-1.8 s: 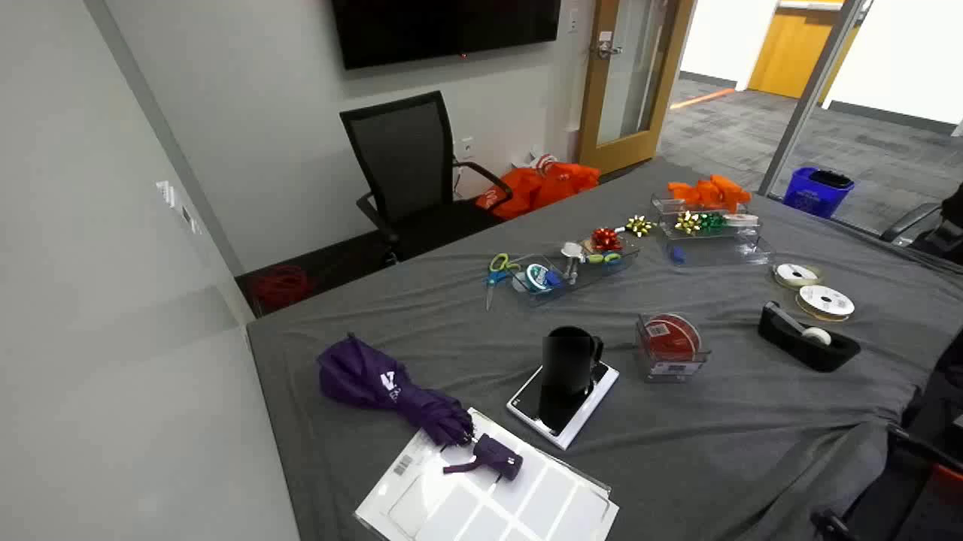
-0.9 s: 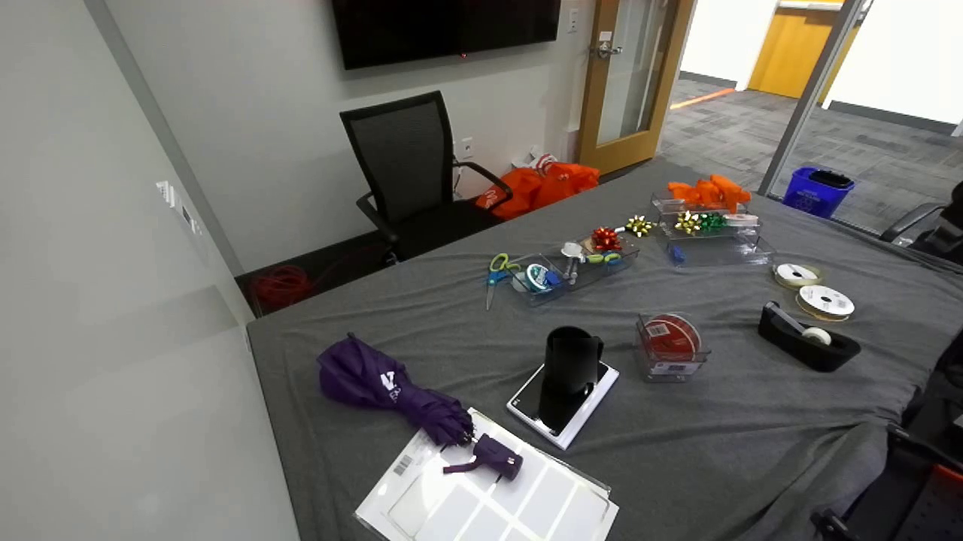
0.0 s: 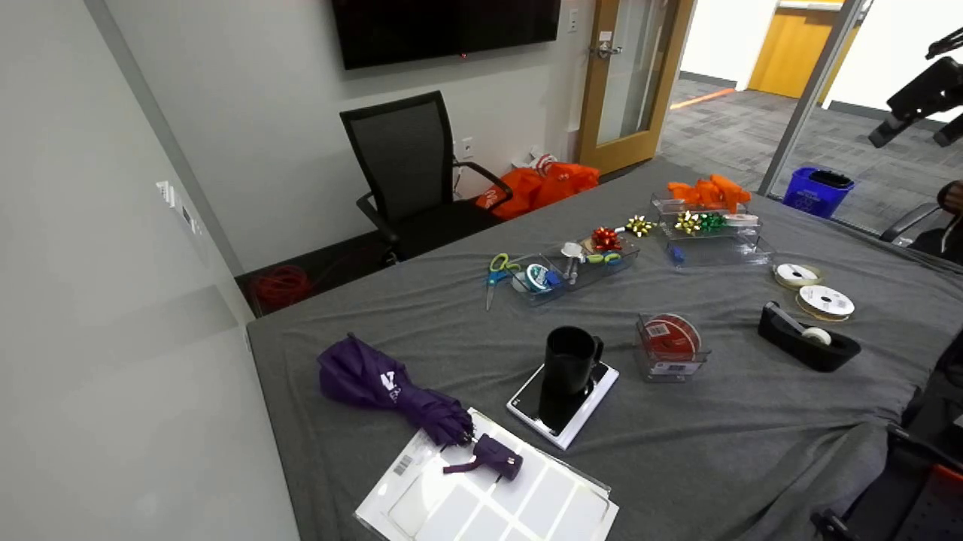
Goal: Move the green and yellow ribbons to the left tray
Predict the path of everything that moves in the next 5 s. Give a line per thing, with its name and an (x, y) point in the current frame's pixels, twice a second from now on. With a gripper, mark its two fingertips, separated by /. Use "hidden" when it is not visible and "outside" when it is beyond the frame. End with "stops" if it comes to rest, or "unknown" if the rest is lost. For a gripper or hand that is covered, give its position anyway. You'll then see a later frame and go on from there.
gripper: (938, 136)/(880, 138) (884, 97)/(829, 98) (857, 76)/(804, 80) (853, 78)/(799, 82) (811, 99)/(763, 101) (775, 145)/(731, 147) (765, 151)/(724, 156) (768, 143)/(729, 152) (759, 150)/(721, 159) (732, 188)/(701, 194) (728, 201)/(699, 205)

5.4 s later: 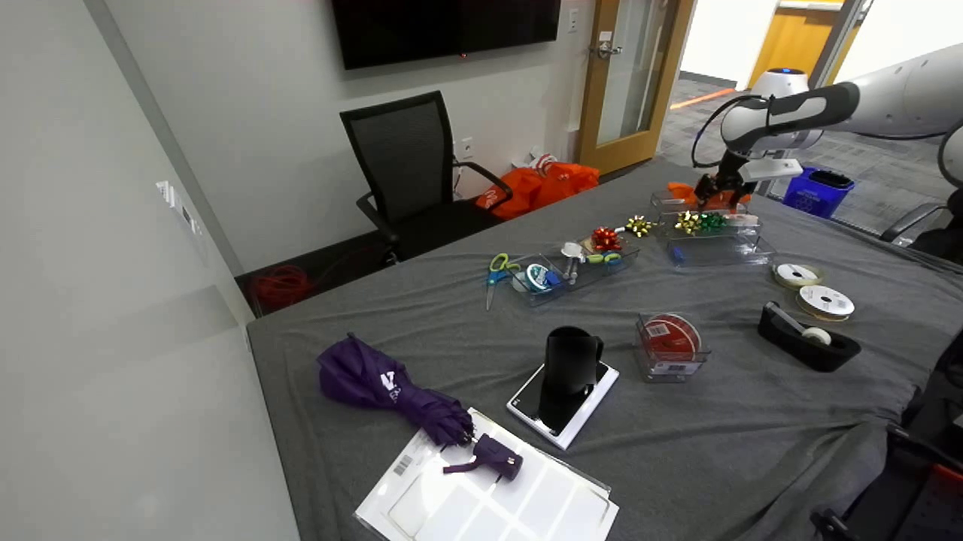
green ribbon bow: (710, 222) (712, 222) (715, 220) (719, 218) (729, 213) (741, 208) (724, 191) (690, 192) (674, 200) (644, 222) (637, 231)
gripper: (731, 206)/(702, 210) (727, 213)/(702, 217) (723, 219)/(702, 222) (716, 218)/(710, 219) (718, 208)/(718, 208) (734, 213)/(734, 213) (719, 190)/(718, 190) (676, 193)/(675, 193) (670, 199)/(670, 199) (638, 224)/(638, 224) (632, 234)/(631, 234)

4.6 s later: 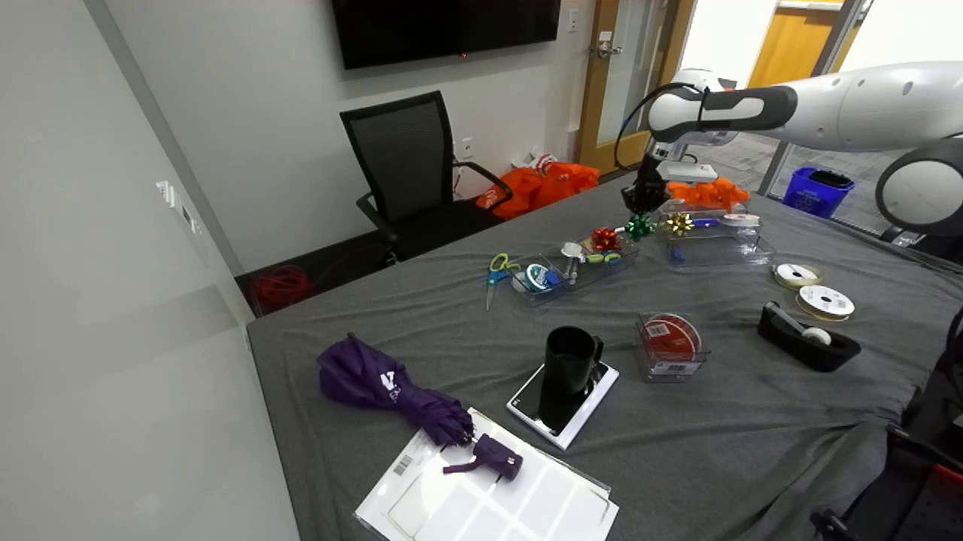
gripper: (635, 226)/(634, 226) (633, 237)/(631, 237) (641, 238)/(625, 239) (648, 233)/(622, 235) (653, 228)/(628, 230) (676, 199)/(652, 202) (696, 199)/(671, 202) (700, 199)/(674, 204) (698, 200)/(672, 205) (697, 209)/(672, 213) (696, 212)/(671, 215)

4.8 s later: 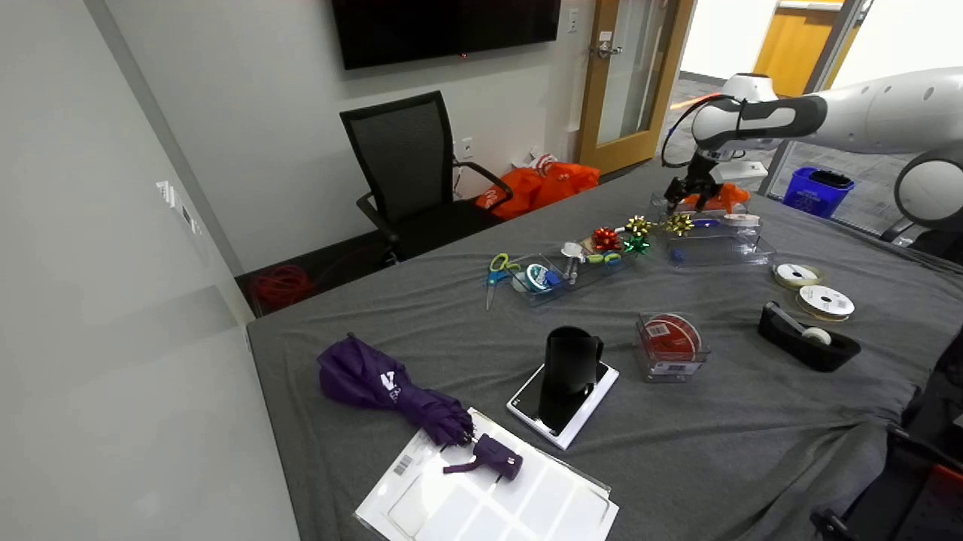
yellow-gold ribbon bow: (679, 224) (677, 223) (676, 223) (674, 222) (670, 219) (661, 208) (645, 219) (628, 231) (614, 242) stops
gripper: (697, 211)/(671, 214) (693, 215)/(671, 218) (684, 218)/(676, 219) (678, 216)/(678, 216) (673, 210)/(673, 210) (666, 201)/(665, 201) (651, 208)/(650, 208) (640, 228)/(640, 228) (614, 237)/(613, 237) (617, 234)/(617, 234) (621, 233)/(617, 231)

